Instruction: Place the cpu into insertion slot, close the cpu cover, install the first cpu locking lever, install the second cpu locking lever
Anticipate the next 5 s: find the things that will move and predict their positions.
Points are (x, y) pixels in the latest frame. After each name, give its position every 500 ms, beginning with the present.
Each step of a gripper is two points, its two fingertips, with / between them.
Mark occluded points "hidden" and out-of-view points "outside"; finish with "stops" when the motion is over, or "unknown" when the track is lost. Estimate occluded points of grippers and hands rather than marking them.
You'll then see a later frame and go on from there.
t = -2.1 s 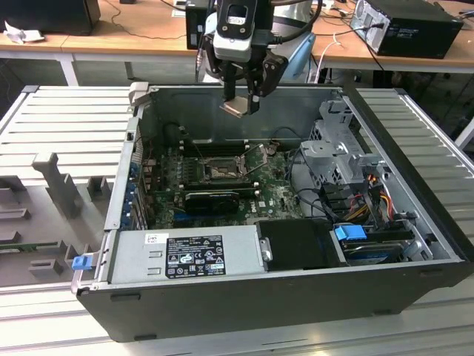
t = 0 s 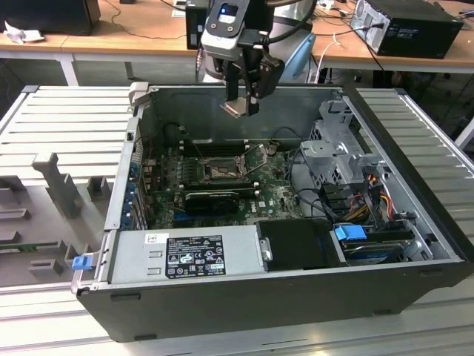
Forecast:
silver CPU chip: (238, 108) (238, 108) (238, 108) (238, 108) (239, 108) (239, 108) (239, 109) (239, 110) (240, 112) (240, 116) (239, 122)
gripper: (249, 122)/(232, 110) (249, 123)/(232, 110) (248, 123)/(233, 110) (248, 124)/(234, 110) (247, 124)/(235, 110) (247, 125)/(235, 110) (247, 125)/(236, 110) (246, 127)/(237, 112) (245, 128)/(238, 113) (244, 133)/(237, 118) (242, 138)/(238, 123)

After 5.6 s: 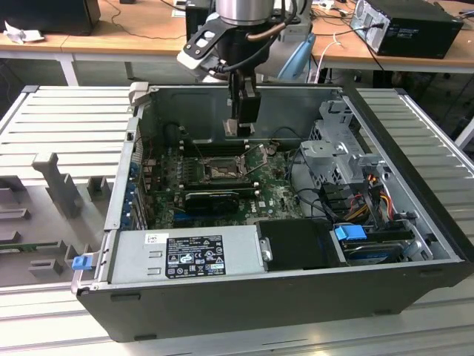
silver CPU chip: (238, 128) (237, 131) (236, 133) (235, 134) (234, 138) (233, 141) (232, 144) (231, 146) (231, 147) stops
gripper: (242, 145)/(237, 129) (241, 149)/(237, 133) (239, 151)/(235, 135) (238, 152)/(234, 136) (237, 154)/(233, 138) (236, 158)/(232, 142) (235, 160)/(231, 145) (234, 162)/(230, 147) (232, 165)/(229, 150) (232, 168)/(228, 153) (231, 168)/(228, 153)

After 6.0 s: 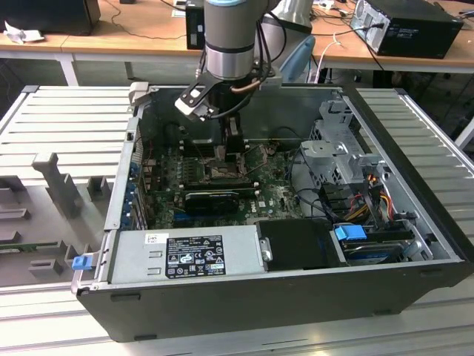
silver CPU chip: (228, 153) (227, 156) (225, 159) (224, 162) (223, 165) stops
gripper: (229, 169)/(226, 155) (227, 172)/(224, 157) (225, 176)/(222, 161) (225, 179)/(222, 164) (224, 182)/(221, 167) (224, 184)/(221, 169) (224, 185)/(221, 170) (224, 185)/(221, 170) (224, 186)/(221, 168) (224, 183)/(221, 166) (223, 178)/(222, 169)

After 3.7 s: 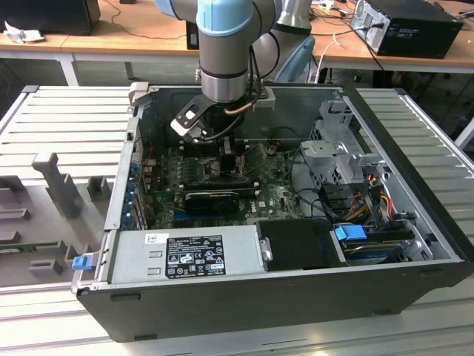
gripper: (224, 185)/(221, 170) (224, 185)/(221, 168) (224, 180)/(222, 168) (223, 176)/(223, 171) (223, 172)/(223, 172) (223, 170)/(223, 170) (228, 170)/(228, 169) stops

